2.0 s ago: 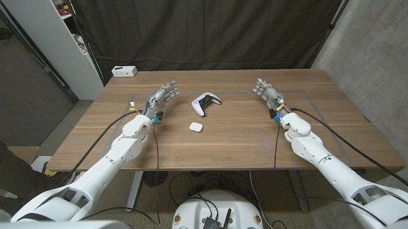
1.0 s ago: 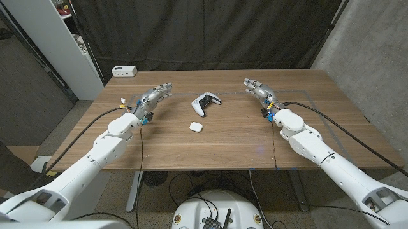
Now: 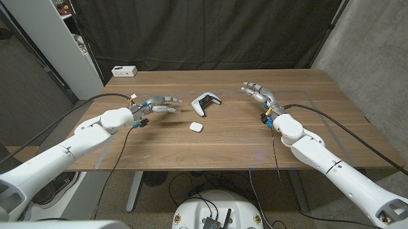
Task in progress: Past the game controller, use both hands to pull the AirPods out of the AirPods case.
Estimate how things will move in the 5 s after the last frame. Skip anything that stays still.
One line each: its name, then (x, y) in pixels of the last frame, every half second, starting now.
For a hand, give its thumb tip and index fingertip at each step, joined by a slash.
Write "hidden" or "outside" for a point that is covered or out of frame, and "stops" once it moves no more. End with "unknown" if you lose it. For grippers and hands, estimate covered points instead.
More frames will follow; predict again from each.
left robot hand: (180, 112)/(182, 102) (181, 119)/(186, 110) (183, 123)/(189, 115) (185, 127)/(193, 119) (187, 128)/(193, 122) (188, 130)/(193, 124) (190, 132)/(195, 119) (191, 132)/(198, 116) (193, 132)/(201, 120) stops
right robot hand: (242, 88)/(244, 83) (244, 90)/(246, 84) (246, 91)/(249, 84) (250, 92)/(253, 86) (252, 92)/(255, 87) (253, 93)/(256, 87) (252, 94)/(256, 87) (253, 94)/(257, 88) (255, 95)/(258, 89) stops

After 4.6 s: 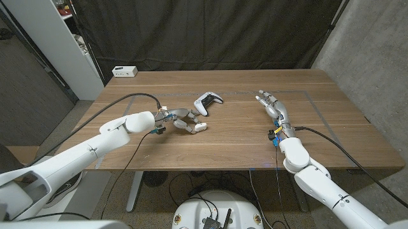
left robot hand: (194, 132)/(199, 123) (196, 132)/(200, 121) (197, 131)/(202, 118) (192, 132)/(200, 119) (186, 133)/(198, 119) (185, 129)/(199, 116) (184, 129)/(203, 118) (187, 132)/(205, 120) (191, 133)/(207, 122) (196, 134)/(210, 125) (197, 135)/(210, 127)

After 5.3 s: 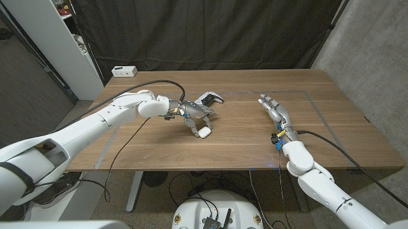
white AirPods case: (205, 132) (205, 133) (207, 123) (212, 111) (217, 100) (221, 94) (223, 88) (225, 87) stops
left robot hand: (198, 136)/(210, 128) (198, 136)/(211, 129) (200, 127)/(212, 118) (206, 116)/(216, 106) (212, 105)/(220, 94) (221, 101)/(224, 87) (220, 95)/(227, 82) (220, 93)/(229, 80) stops
right robot hand: (259, 101)/(261, 95) (259, 100)/(261, 95) (257, 98)/(259, 94) (255, 95)/(256, 91) (252, 92)/(254, 89) (248, 88)/(250, 87) (241, 86)/(245, 88) (236, 85)/(237, 90) (230, 84)/(233, 91) (227, 85)/(231, 93) (225, 87)/(229, 94)

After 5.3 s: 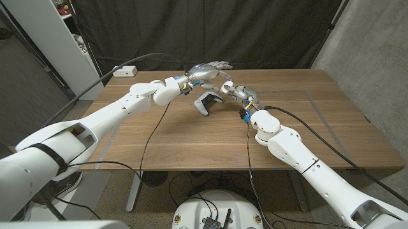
left robot hand: (219, 91)/(231, 81) (219, 92)/(229, 80) (215, 92)/(227, 74) (215, 87)/(223, 69) (218, 79)/(221, 71) (218, 76)/(223, 74) stops
right robot hand: (225, 87)/(229, 94) (225, 87)/(226, 93) (223, 86)/(223, 92) (224, 86)/(223, 92) (226, 85)/(224, 91) stops

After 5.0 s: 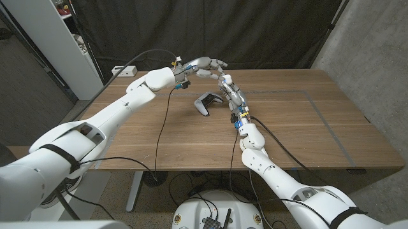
left robot hand: (219, 78)/(223, 74) (218, 78)/(223, 74) (218, 78)/(222, 74) (217, 78)/(222, 75) (217, 78)/(222, 75) (217, 78)/(220, 75) (215, 78)/(219, 76) (215, 77)/(218, 75) (214, 75)/(216, 73) (212, 73)/(216, 70) (212, 73)/(216, 69)

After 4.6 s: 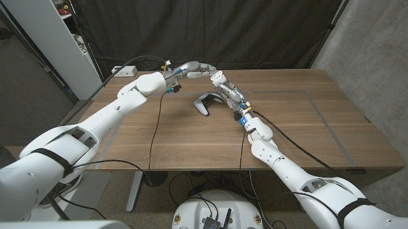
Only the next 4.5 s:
right robot hand: (215, 83)/(220, 83) (217, 82)/(222, 82) (219, 81)/(225, 80) (220, 81)/(227, 78) (219, 80)/(226, 77) (218, 79)/(225, 76) stops

